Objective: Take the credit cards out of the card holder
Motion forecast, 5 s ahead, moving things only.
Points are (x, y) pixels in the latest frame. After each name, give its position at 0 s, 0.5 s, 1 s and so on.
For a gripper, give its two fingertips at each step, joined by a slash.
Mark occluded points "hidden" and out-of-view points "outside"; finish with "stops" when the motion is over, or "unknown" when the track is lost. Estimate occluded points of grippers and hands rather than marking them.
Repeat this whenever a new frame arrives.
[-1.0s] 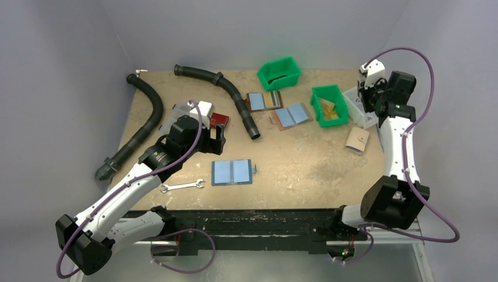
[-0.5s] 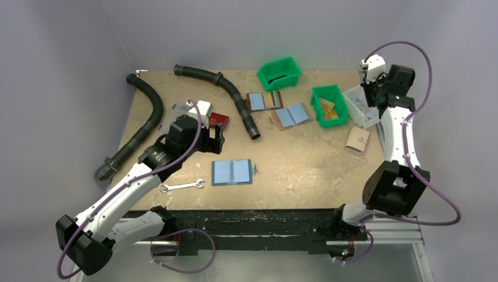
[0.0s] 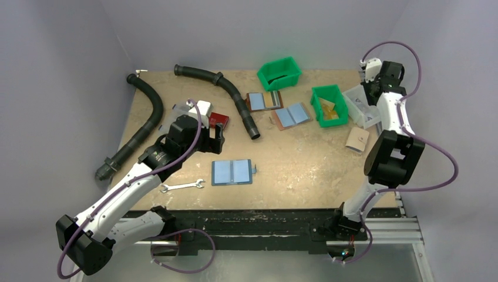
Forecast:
open blue card holder: (232, 172) (232, 172) (232, 172) (232, 172) (232, 172) (232, 172) (232, 172) (241, 171) (261, 163) stops
robot's left gripper: (204, 134)/(224, 138) (203, 134)/(224, 138) (203, 134)/(223, 138) (210, 138)/(229, 144) (212, 143)/(229, 149) (203, 140)/(221, 145) (200, 138)/(219, 143) (200, 138)/(219, 142) (200, 137)/(219, 142) (199, 135)/(219, 140) (200, 133)/(223, 137)
robot's right gripper: (374, 99)/(374, 99) (370, 105)/(371, 104) (359, 105)/(367, 103) (325, 112)/(335, 105) (276, 144)/(282, 131) (253, 173)/(256, 157) (252, 172)/(255, 164) (259, 159)/(259, 158) (279, 142)/(282, 138) (294, 129)/(306, 118) (303, 122)/(319, 109)

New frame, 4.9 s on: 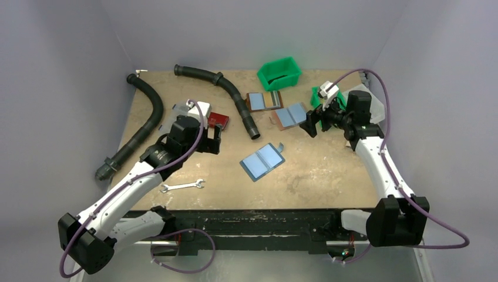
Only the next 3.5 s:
robot's left gripper: (197, 134)/(221, 139) (210, 128)/(231, 132) (211, 128)/(231, 131) (209, 127)/(229, 131) (209, 130)/(229, 133) stops
robot's right gripper: (300, 124)/(315, 111) (312, 112)/(331, 100) (311, 111)/(330, 98) (312, 110)/(330, 98) (313, 109)/(332, 97) stops

